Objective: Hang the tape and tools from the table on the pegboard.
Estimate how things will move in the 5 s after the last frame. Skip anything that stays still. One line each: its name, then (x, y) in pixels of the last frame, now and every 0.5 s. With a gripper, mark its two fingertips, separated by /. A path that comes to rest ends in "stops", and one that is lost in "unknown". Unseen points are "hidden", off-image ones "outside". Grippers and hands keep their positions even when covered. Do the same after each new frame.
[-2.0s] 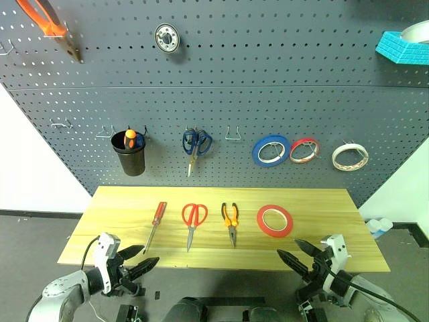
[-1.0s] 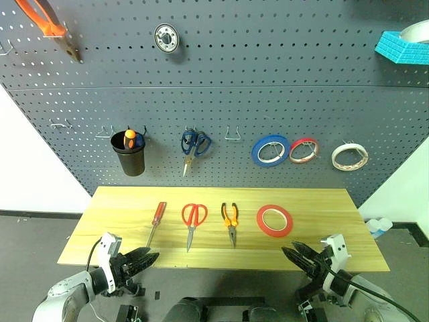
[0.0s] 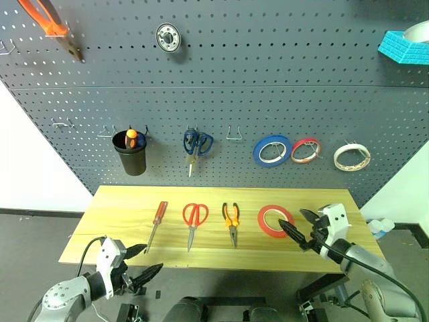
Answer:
wide red tape roll: (275, 221) (270, 217) (265, 213) (266, 213) (266, 209) (267, 201) (267, 198) stops
orange and black pliers: (231, 223) (226, 221) (221, 219) (223, 219) (222, 214) (222, 207) (221, 204) stops
left gripper: (147, 245)/(164, 264) (164, 224)/(179, 244) (184, 197)/(199, 218) (186, 205)/(202, 225) (191, 211)/(207, 232) (194, 220)/(210, 242) (196, 219)/(213, 242) (197, 217)/(215, 241) (196, 215)/(215, 239) (192, 215)/(212, 239) (194, 207)/(215, 231)
right gripper: (278, 219)/(300, 209) (265, 219)/(284, 208) (250, 219)/(268, 207) (250, 217)/(267, 206) (234, 217)/(249, 205) (233, 211)/(248, 200) (235, 207)/(249, 196) (239, 207)/(252, 197) (242, 206)/(253, 198) (247, 205)/(252, 201) (248, 203)/(252, 199)

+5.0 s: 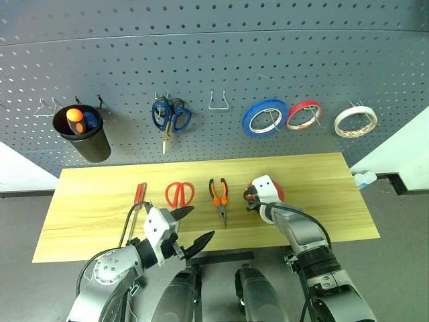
wide red tape roll: (265, 195) (290, 197) (304, 187) (312, 175) (331, 166) (351, 150) (346, 142) (332, 138) (329, 141) (319, 150) (306, 148)
orange and black pliers: (220, 201) (223, 203) (222, 210) (221, 215) (220, 217) stops
left gripper: (194, 207)/(215, 231) (201, 195)/(221, 221) (206, 186)/(225, 212) (207, 184)/(224, 210) (208, 180)/(225, 206) (209, 178)/(225, 204) (210, 178)/(227, 203) (212, 177)/(229, 203) stops
right gripper: (248, 203)/(252, 199) (271, 204)/(276, 201) (290, 195)/(294, 192) (297, 187)/(301, 184) (313, 180)/(317, 177) (329, 163)/(334, 161) (323, 153)/(327, 152) (310, 149)/(314, 147) (307, 152)/(312, 150) (297, 162)/(302, 160) (285, 161)/(290, 159)

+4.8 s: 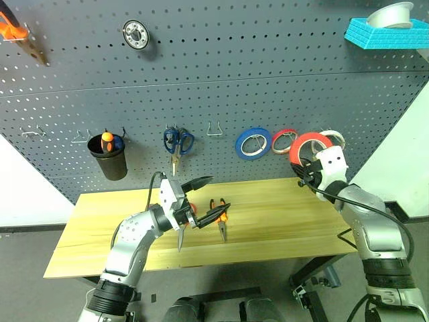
wide red tape roll: (311, 150) (298, 144) (290, 144) (287, 145) (289, 144) (292, 145) (298, 146) (302, 148) (302, 148) (301, 147) (297, 146)
left gripper: (213, 177)/(231, 204) (214, 178)/(232, 204) (213, 180)/(230, 207) (211, 182)/(229, 209) (210, 181)/(228, 208) (205, 186)/(223, 211) (196, 187)/(215, 203) (188, 180)/(212, 186) (191, 187)/(219, 188) (193, 195)/(219, 196) (197, 202)/(222, 204)
right gripper: (290, 163)/(295, 161) (278, 158)/(283, 156) (271, 157)/(276, 155) (268, 158)/(273, 155) (265, 161)/(277, 154) (264, 170)/(285, 156) (265, 178)/(284, 158) (258, 181)/(274, 157) (255, 182)/(273, 159) (253, 181)/(271, 159) (252, 184)/(270, 162)

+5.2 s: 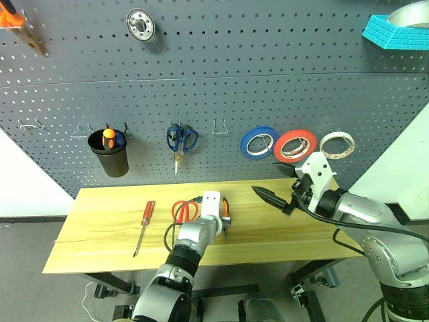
wide red tape roll: (296, 146) (294, 146) (291, 145) (292, 144) (292, 144) (298, 146) (298, 143) (300, 137) (304, 131) stops
orange and black pliers: (223, 218) (219, 215) (214, 212) (214, 210) (214, 210) (219, 210) (219, 209) (217, 206) (217, 203) stops
left gripper: (200, 205)/(225, 206) (203, 212)/(217, 212) (201, 203)/(217, 203) (200, 188)/(228, 187) (206, 174)/(240, 174) (168, 199)/(198, 207) (159, 221)/(184, 239) (164, 224)/(186, 243) (165, 223)/(184, 243) (161, 220)/(182, 239) (157, 218)/(179, 235)
right gripper: (251, 187)/(270, 164) (251, 187)/(270, 164) (250, 187)/(269, 165) (248, 190)/(268, 168) (248, 194)/(267, 173) (231, 210)/(251, 193) (218, 201)/(234, 188) (209, 200)/(224, 187) (203, 199)/(217, 186) (202, 197)/(216, 185) (201, 195)/(215, 183)

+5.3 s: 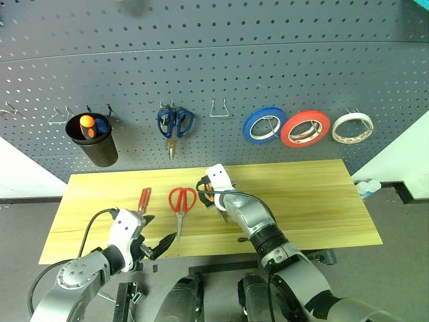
wide red tape roll: (306, 129) (306, 128) (306, 127) (307, 126) (307, 126) (307, 126) (307, 126) (306, 126) (303, 127) (299, 133) (295, 138)
orange and black pliers: (215, 200) (216, 200) (216, 199) (216, 199) (216, 199) (216, 199) (215, 195) (211, 188) (220, 180) (224, 175) (224, 163)
left gripper: (155, 216)/(177, 233) (156, 216)/(178, 233) (158, 217)/(180, 234) (159, 219)/(181, 236) (158, 218)/(181, 235) (159, 216)/(182, 233) (160, 213)/(182, 229) (161, 205)/(183, 221) (165, 197)/(186, 213) (167, 191)/(187, 208) (168, 189)/(187, 206)
right gripper: (200, 194)/(214, 182) (201, 196)/(217, 185) (204, 200)/(220, 190) (205, 204)/(223, 195) (205, 202)/(223, 194) (206, 200)/(221, 194) (209, 198)/(219, 193) (207, 193)/(216, 188) (214, 185)/(224, 180) (216, 180)/(230, 173) (214, 167)/(231, 159)

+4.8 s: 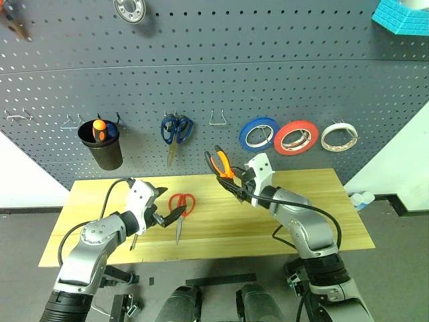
wide red tape roll: (296, 138) (294, 139) (291, 141) (293, 140) (302, 135) (304, 130) (307, 127) (309, 125) stops
orange and black pliers: (226, 172) (224, 137) (223, 94) (222, 79) (213, 76) (216, 69) (219, 66) (221, 63) (222, 71) (223, 81) (223, 92)
left gripper: (168, 188)/(187, 205) (169, 189)/(187, 206) (169, 189)/(188, 206) (170, 188)/(189, 206) (170, 180)/(192, 197) (166, 185)/(189, 201) (163, 188)/(186, 204) (159, 191)/(182, 207) (161, 188)/(184, 204) (164, 183)/(187, 199) (168, 177)/(191, 193)
right gripper: (217, 176)/(232, 168) (213, 142)/(232, 135) (210, 99)/(233, 95) (209, 85)/(233, 79) (200, 81)/(223, 75) (204, 74)/(227, 68) (206, 70)/(230, 65) (209, 67)/(233, 62) (208, 67)/(236, 62) (206, 65)/(238, 59) (205, 63)/(241, 56)

